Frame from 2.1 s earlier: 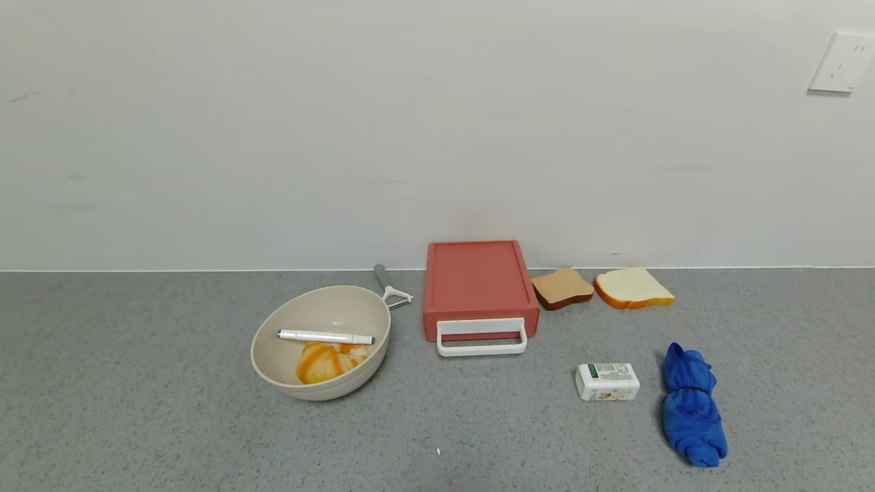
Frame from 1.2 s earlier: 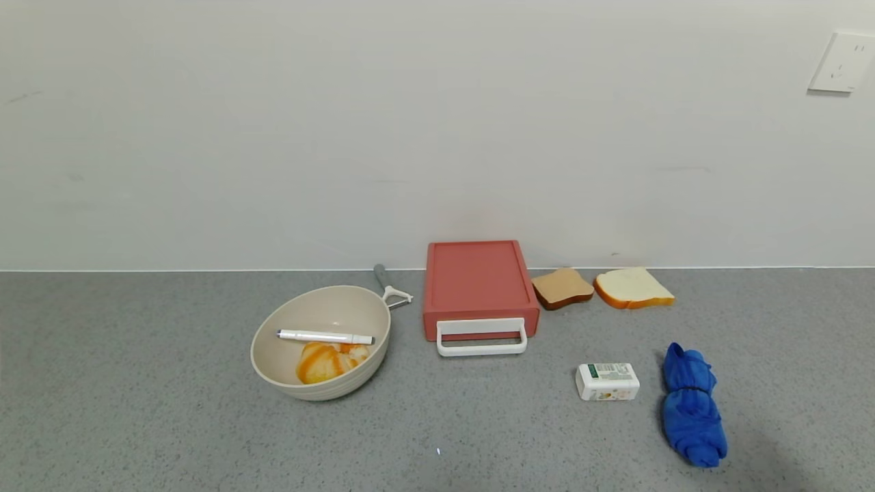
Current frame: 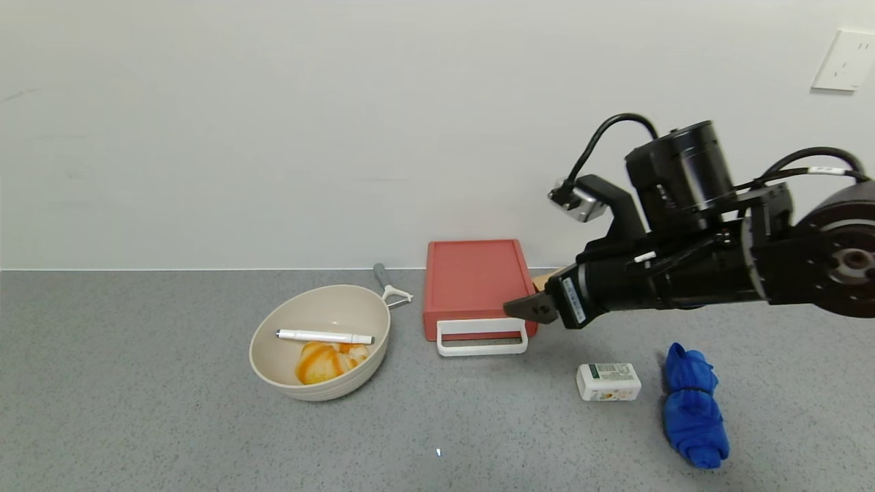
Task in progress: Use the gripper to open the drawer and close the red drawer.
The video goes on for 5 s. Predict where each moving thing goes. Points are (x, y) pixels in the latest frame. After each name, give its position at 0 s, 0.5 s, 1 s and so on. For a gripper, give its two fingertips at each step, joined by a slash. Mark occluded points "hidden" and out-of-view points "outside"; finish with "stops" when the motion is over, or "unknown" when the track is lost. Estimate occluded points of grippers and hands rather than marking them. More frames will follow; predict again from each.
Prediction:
red drawer with white handle: (480, 298) (480, 298) (480, 298) (480, 298) (480, 298) (480, 298) (480, 300) (481, 309) (483, 325) (484, 342) (485, 357)
robot's right gripper: (504, 311)/(556, 282) (464, 375)/(510, 334) (445, 380)/(489, 342) (439, 373)/(482, 337) (441, 368)/(483, 333) (441, 372)/(483, 339) (439, 381)/(484, 350) (441, 392)/(491, 366) (438, 411)/(494, 387) (439, 429)/(499, 407) (433, 447)/(497, 423)

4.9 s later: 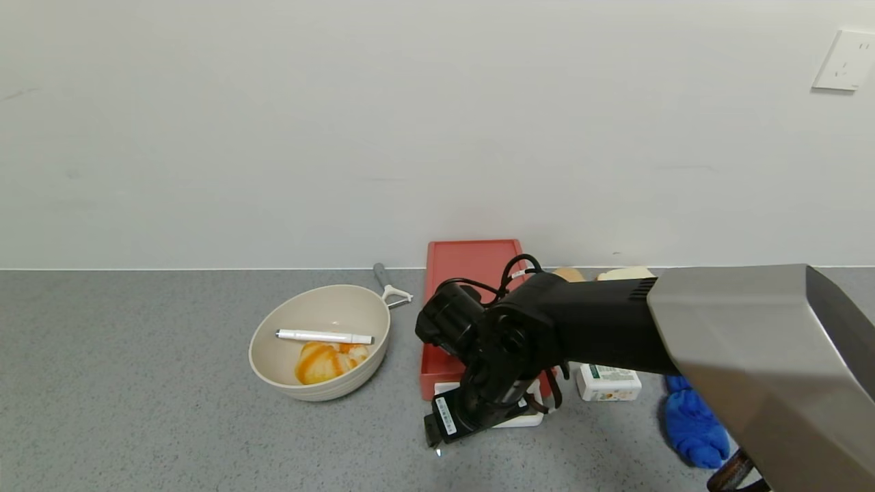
red drawer with white handle: (484, 354) (488, 365) stops
robot's right gripper: (434, 443)/(497, 419) (440, 457)/(504, 432) (439, 462)/(505, 437) (436, 461)/(503, 435) (438, 448)/(508, 423) (453, 399)/(529, 374) (533, 332)/(610, 318) (633, 296)/(705, 292) (680, 281)/(748, 284) (682, 287)/(751, 289) (673, 296)/(741, 293)

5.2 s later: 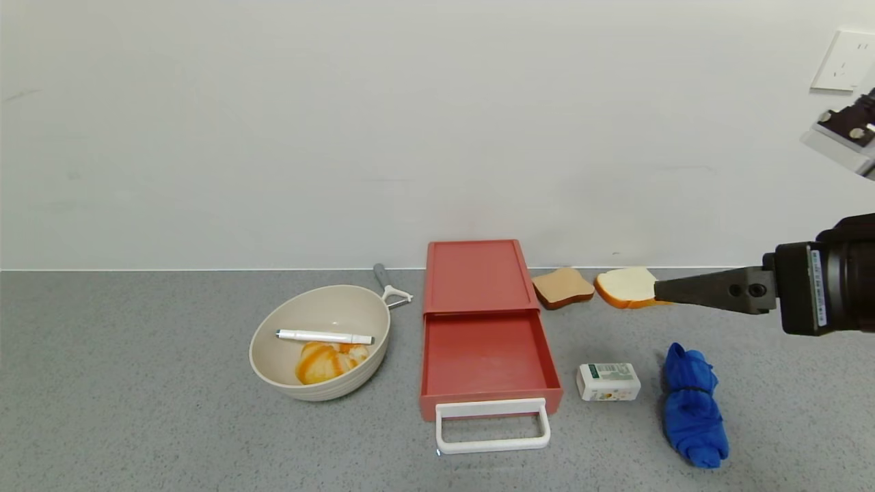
robot's right gripper: (657, 292)/(726, 287) (578, 304)/(653, 289) (506, 370)/(580, 344) (479, 431)/(546, 389) (470, 466)/(529, 407) (482, 472)/(563, 447) (470, 466)/(555, 463) (479, 432)/(555, 453) (473, 434)/(547, 457) (468, 427)/(541, 451) (463, 435)/(535, 457)

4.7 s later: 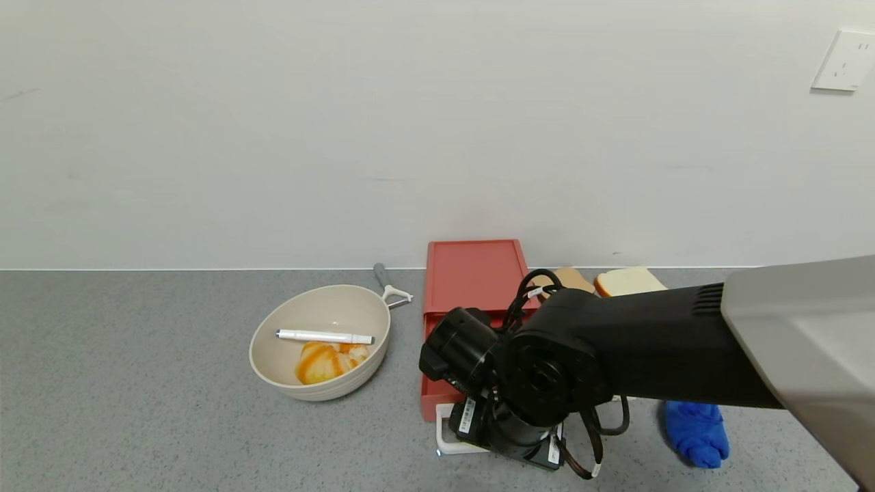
red drawer with white handle: (489, 372) (489, 372) (489, 371) (487, 366) (485, 355) (484, 345) (484, 336) (482, 328) (481, 320) (480, 311) (480, 303)
robot's right gripper: (466, 432)/(539, 455) (463, 431)/(534, 453) (462, 434)/(532, 456) (458, 424)/(526, 445) (455, 411)/(521, 432) (452, 398)/(516, 417) (452, 386)/(514, 405) (448, 379)/(508, 399) (443, 367)/(501, 387) (441, 357)/(497, 376) (442, 347)/(497, 365)

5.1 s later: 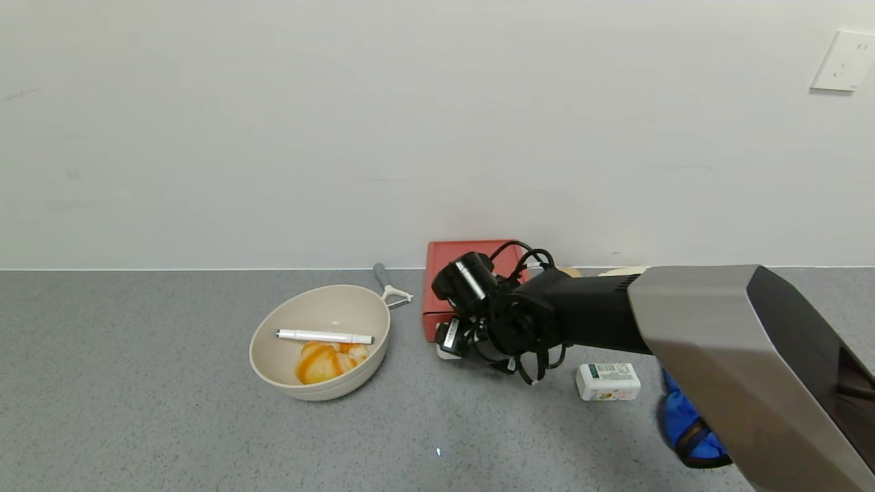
robot's right gripper: (442, 343)/(496, 362) (443, 341)/(496, 359) (443, 343)/(496, 360) (449, 343)/(512, 354) (490, 315)/(568, 311) (593, 300)/(676, 281) (744, 297)/(824, 273) outside outside stops

